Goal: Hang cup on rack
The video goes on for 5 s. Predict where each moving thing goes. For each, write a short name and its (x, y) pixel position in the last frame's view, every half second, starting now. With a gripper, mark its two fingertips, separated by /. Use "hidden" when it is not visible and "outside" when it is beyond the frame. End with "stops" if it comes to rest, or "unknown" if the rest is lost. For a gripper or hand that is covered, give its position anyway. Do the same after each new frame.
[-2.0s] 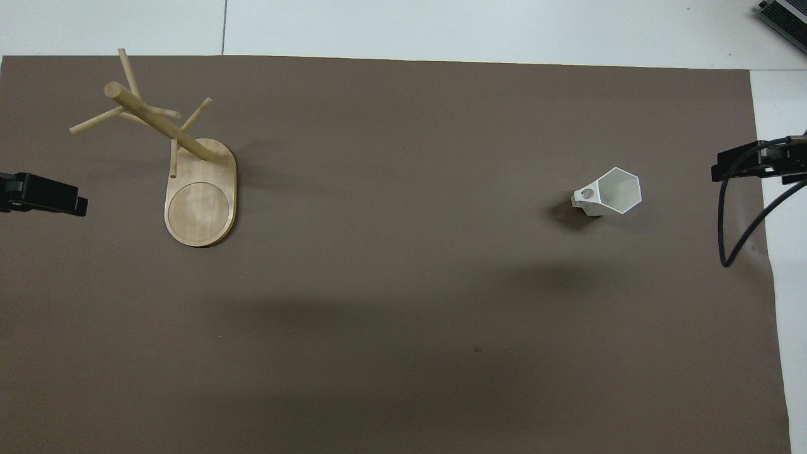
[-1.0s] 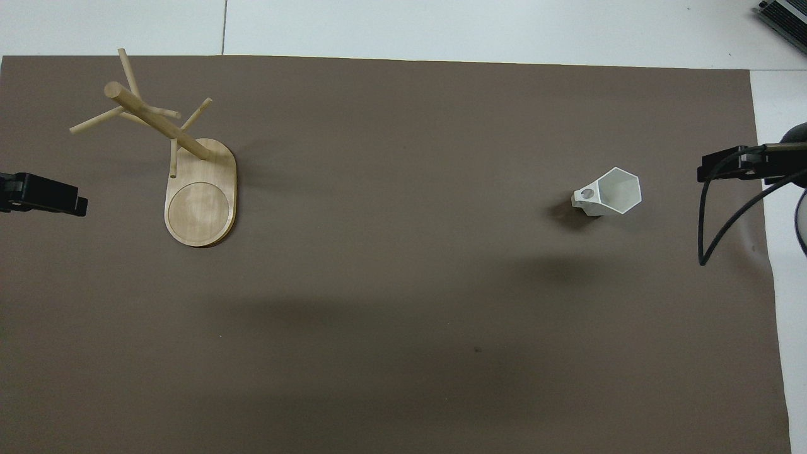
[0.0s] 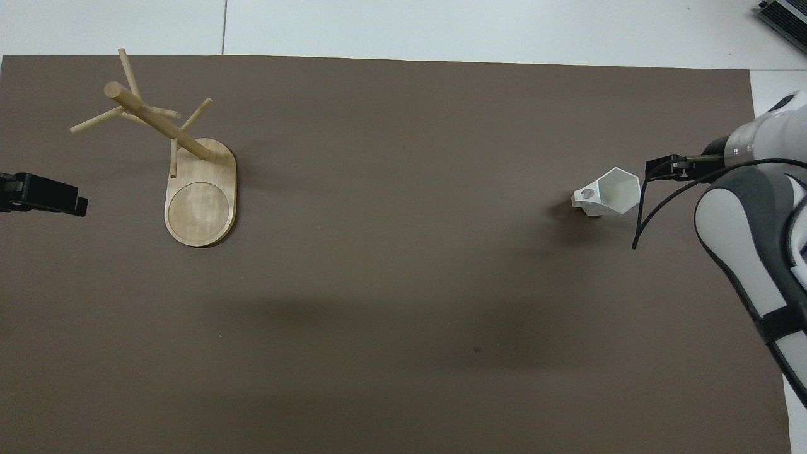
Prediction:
white hexagonal cup: (608, 193) (608, 193) (608, 193) (608, 193) (608, 193) (608, 193) (608, 193) (606, 193) (603, 190) (603, 185) (565, 171)
robot's right gripper: (701, 177)/(649, 175) (684, 175)/(635, 174) (674, 177)/(626, 176) (666, 179)/(620, 178) (660, 186)/(615, 185) (652, 187)/(617, 187) (651, 188)/(617, 187) (643, 187)/(616, 187) (626, 188)/(624, 188) (630, 183)/(628, 183) (610, 164)/(608, 163)

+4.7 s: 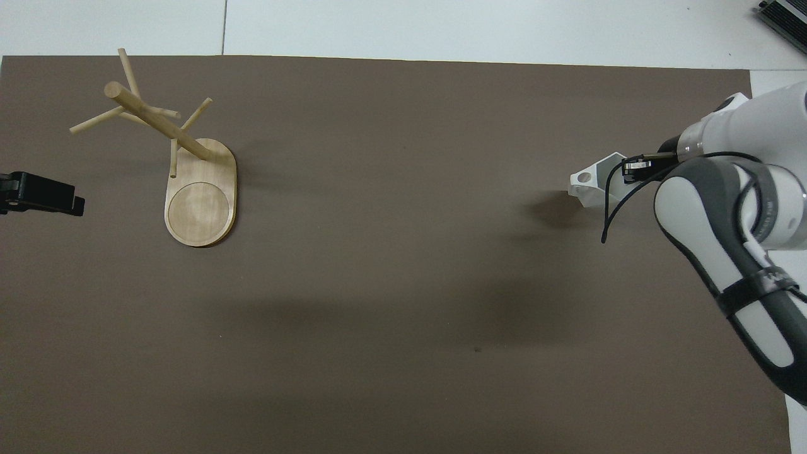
white hexagonal cup: (604, 180) (536, 164) (467, 150) (393, 175) (298, 174) (261, 170) stops
robot's left gripper: (74, 206)/(3, 205) (81, 201)/(10, 208) (110, 178)/(53, 214) (130, 124)/(106, 194) (180, 97)/(179, 172) (204, 105)/(209, 178) (230, 140)/(232, 209) (239, 160)/(241, 227) (239, 160)/(241, 227) (241, 160)/(245, 211) (243, 159)/(247, 208)
robot's right gripper: (628, 177)/(626, 177) (580, 155)/(578, 155) (494, 149)/(493, 148) (420, 172)/(418, 171) (339, 176)/(337, 176) (301, 174)/(299, 173) stops

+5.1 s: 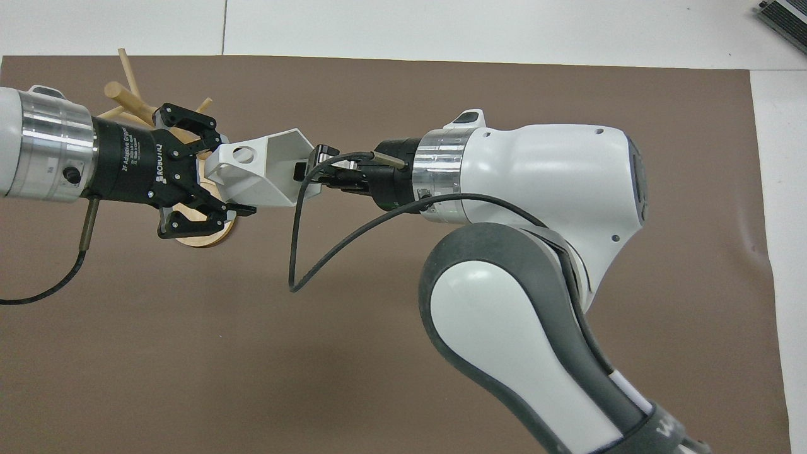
white hexagonal cup: (264, 169) (261, 164) (261, 166) (250, 148) (231, 137) (218, 128) (206, 119) (196, 115) (193, 121) (184, 123) (182, 124)
robot's left gripper: (244, 157)/(249, 206) (242, 155)/(249, 203) (240, 161)/(248, 208) (225, 148)/(243, 189) (208, 147)/(233, 178) (200, 150)/(228, 171) (189, 142)/(219, 156) (178, 138)/(209, 148) (180, 147)/(210, 156) (156, 156)/(198, 172) (135, 153)/(169, 196)
robot's right gripper: (302, 174)/(299, 172) (309, 174)/(295, 169) (332, 168)/(299, 154) (397, 133)/(354, 102) (509, 96)/(473, 65) (648, 119)/(595, 107) (705, 157)/(644, 152) (711, 184)/(648, 181) (731, 190)/(667, 184) (730, 189)/(666, 184) (739, 188)/(675, 183)

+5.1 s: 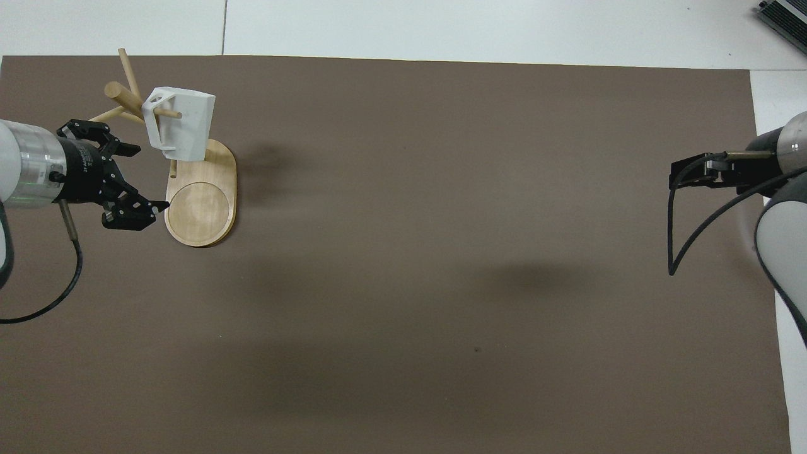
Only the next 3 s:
robot's left gripper: (134, 152)/(160, 203) (144, 152)/(134, 213) (153, 162)/(110, 203) (123, 185)/(60, 193) (75, 203)/outside (57, 208)/outside (59, 208)/outside
robot's right gripper: (738, 186)/(674, 182) (754, 173)/(688, 167) (776, 170)/(706, 163) (777, 173)/(707, 167) (778, 174)/(708, 167) (777, 200)/(707, 194) (778, 201)/(708, 194)

